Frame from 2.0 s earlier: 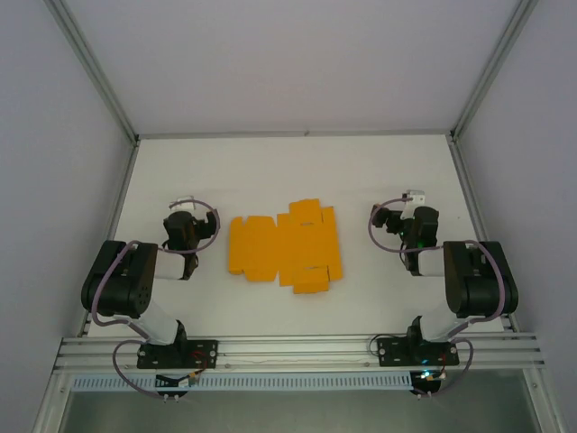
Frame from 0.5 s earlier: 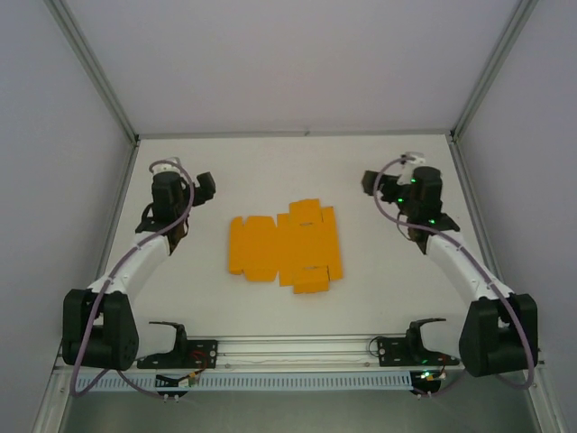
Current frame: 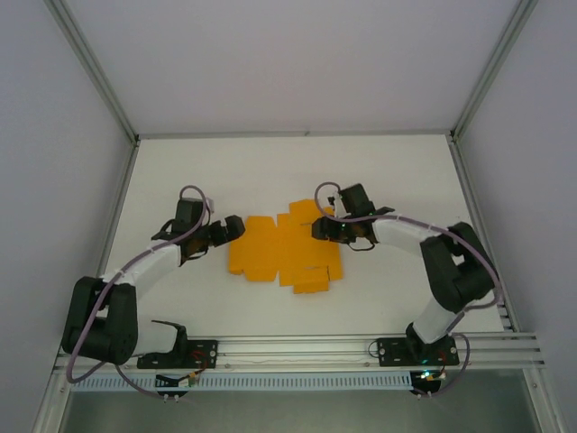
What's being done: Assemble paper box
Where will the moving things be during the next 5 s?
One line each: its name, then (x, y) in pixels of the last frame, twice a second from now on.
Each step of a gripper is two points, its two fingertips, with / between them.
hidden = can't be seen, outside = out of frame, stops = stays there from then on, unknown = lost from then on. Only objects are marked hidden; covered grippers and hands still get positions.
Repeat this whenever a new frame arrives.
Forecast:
orange paper box: (288, 246) (288, 243) (294, 232) (299, 205) (296, 206) (304, 213) (297, 223) (291, 232) (286, 240) (284, 243) (281, 244)
robot's left gripper: (213, 232)/(240, 224) (242, 234)/(254, 229) (256, 216)/(256, 216) (254, 193)/(254, 193) (249, 195)/(249, 195) (202, 211)/(228, 204) (202, 210)/(230, 203) (228, 186)/(255, 181) (266, 183)/(283, 180) (281, 190)/(292, 188) (286, 191)/(295, 187)
robot's right gripper: (316, 230)/(328, 231) (318, 232)/(327, 234) (324, 224)/(338, 227) (350, 212)/(358, 212) (351, 218)/(351, 218) (349, 216)/(349, 216) (338, 205)/(338, 205) (323, 201)/(323, 201) (320, 204)/(320, 204) (318, 206)/(318, 206) (320, 210)/(320, 210)

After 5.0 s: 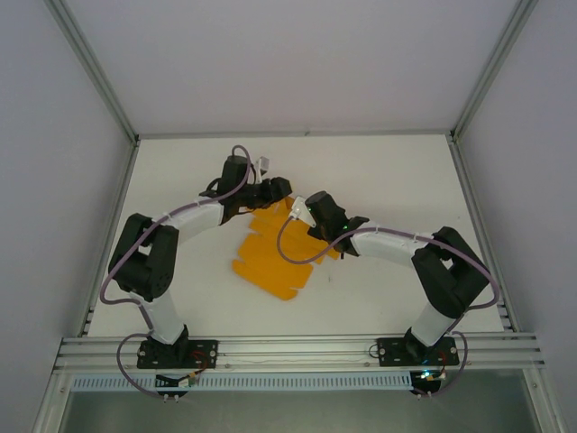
orange paper box: (281, 244) (279, 236) (279, 233) (279, 234) (281, 236) (286, 239) (287, 241) (285, 241) (285, 238) (287, 234) (290, 225)
robot's left gripper: (286, 191)/(295, 188) (233, 198)/(261, 193) (210, 224)/(238, 216) (230, 219)/(254, 214) (248, 212)/(260, 211) (257, 216)/(258, 216) (266, 220)/(267, 220) (265, 221)/(267, 222) (280, 227)/(291, 230) (270, 211)/(295, 219) (209, 196)/(240, 192)
robot's right gripper: (320, 210)/(320, 210) (318, 203)/(318, 203) (318, 204)/(318, 204) (319, 205)/(319, 205) (317, 206)/(317, 206) (322, 207)/(322, 206) (325, 204)/(325, 204) (326, 209)/(326, 209) (323, 209)/(323, 209) (323, 206)/(323, 206) (320, 192)/(320, 192)

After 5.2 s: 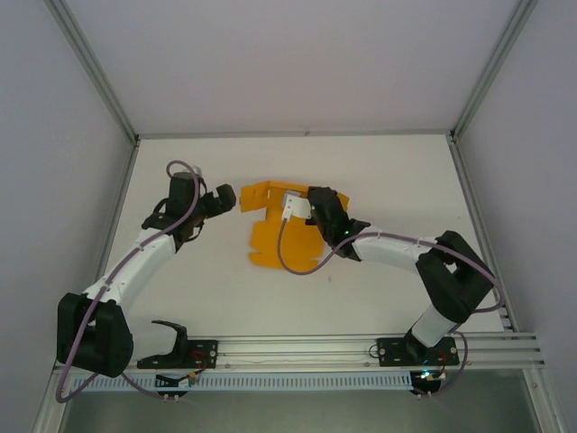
orange paper box: (292, 220) (293, 219) (293, 221) (295, 221) (295, 222) (292, 223) (290, 235) (298, 241) (298, 239) stops
robot's left gripper: (196, 199)/(226, 191) (192, 210)/(220, 199) (216, 210)/(239, 203) (246, 210)/(264, 210) (260, 210)/(273, 212) (269, 200)/(270, 200) (276, 206)/(277, 206) (283, 211)/(284, 212) (283, 209)/(286, 211) (284, 207)/(290, 210) (279, 207)/(280, 208)
robot's right gripper: (314, 188)/(314, 188) (308, 188)/(308, 188) (306, 194)/(306, 194) (308, 194)/(308, 194) (308, 195)/(308, 195) (306, 198)/(307, 195) (315, 204)/(337, 182) (301, 204)/(320, 190) (300, 212)/(318, 200) (300, 212)/(317, 200) (319, 205)/(346, 194)

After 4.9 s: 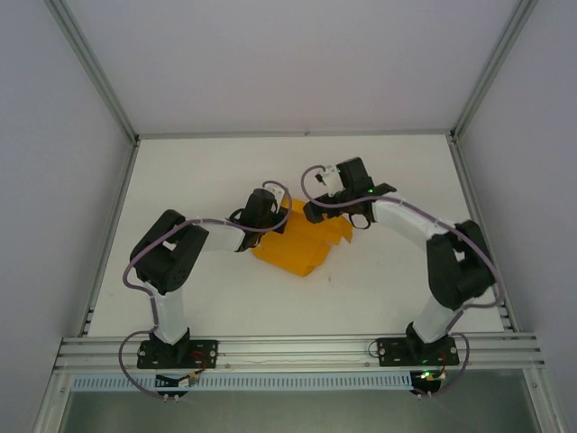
orange paper box: (298, 235) (293, 236) (290, 236) (292, 229) (291, 222) (287, 219) (284, 221) stops
robot's left gripper: (284, 206)/(285, 207) (268, 210)/(269, 210) (267, 212)/(269, 213) (268, 213)/(269, 214) (266, 208)/(268, 208) (255, 202)/(256, 202) (251, 200)/(253, 200) (253, 204)/(255, 204) stops
robot's right gripper: (311, 208)/(333, 196) (339, 205)/(371, 199) (324, 216)/(353, 211) (314, 195)/(342, 195) (318, 196)/(348, 196) (333, 207)/(364, 208) (331, 209)/(360, 210) (309, 209)/(335, 206) (302, 206)/(331, 202) (311, 205)/(342, 198) (362, 198)/(393, 199)

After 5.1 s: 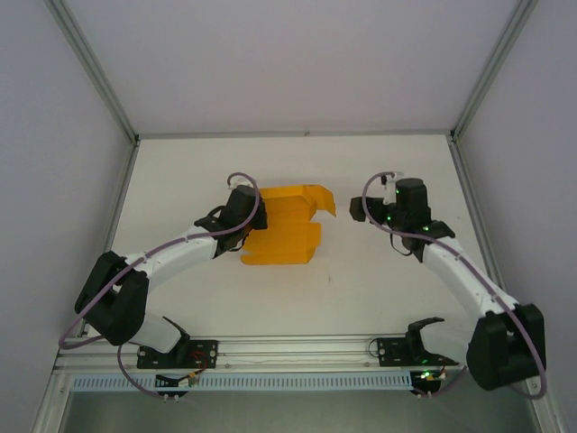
orange paper box: (282, 224) (281, 223) (280, 223) (280, 224) (281, 222) (281, 212) (280, 199) (280, 187) (280, 198) (279, 215) (283, 216)
robot's left gripper: (256, 204)/(257, 204) (260, 207)/(261, 207) (259, 208)/(260, 208) (259, 210)/(261, 210) (257, 208)/(258, 208) (251, 195)/(253, 195) (249, 181)/(250, 181) (254, 169)/(255, 169) (254, 189)/(256, 189) (259, 201)/(260, 201) (263, 200)/(264, 200)
robot's right gripper: (357, 201)/(387, 201) (331, 211)/(346, 203) (313, 222)/(321, 214) (303, 215)/(313, 208) (299, 205)/(316, 198) (314, 203)/(332, 206) (313, 202)/(313, 202) (309, 187)/(309, 187) (333, 190)/(349, 194) (322, 207)/(339, 196) (301, 213)/(313, 200)

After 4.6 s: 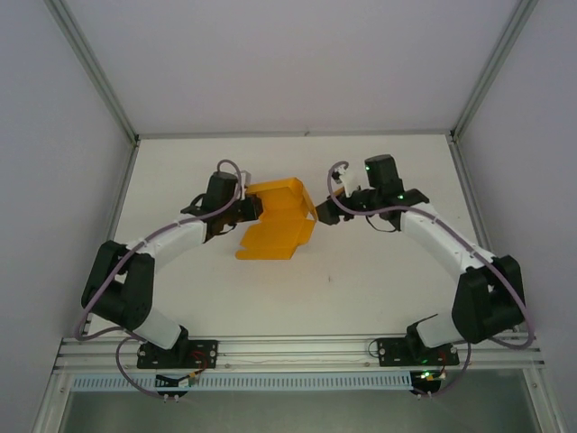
orange paper box: (279, 218) (284, 215) (290, 212) (292, 210) (293, 210) (292, 211) (287, 218) (269, 242) (278, 261) (288, 262) (296, 262)
robot's left gripper: (260, 202)/(261, 202) (262, 200)/(263, 200) (264, 201)/(266, 201) (268, 202)/(270, 202) (266, 201)/(267, 201) (267, 203)/(268, 203) (265, 203)/(266, 203) (268, 212)/(269, 214) (277, 233)/(278, 234) (284, 231)/(284, 232) (289, 219)/(292, 239)
robot's right gripper: (317, 208)/(331, 196) (300, 207)/(313, 196) (314, 185)/(317, 184) (320, 184)/(321, 184) (318, 184)/(319, 184) (316, 186)/(326, 184) (299, 192)/(328, 182) (345, 197)/(380, 196) (367, 215)/(403, 216) (371, 221)/(405, 223) (370, 224)/(405, 225)

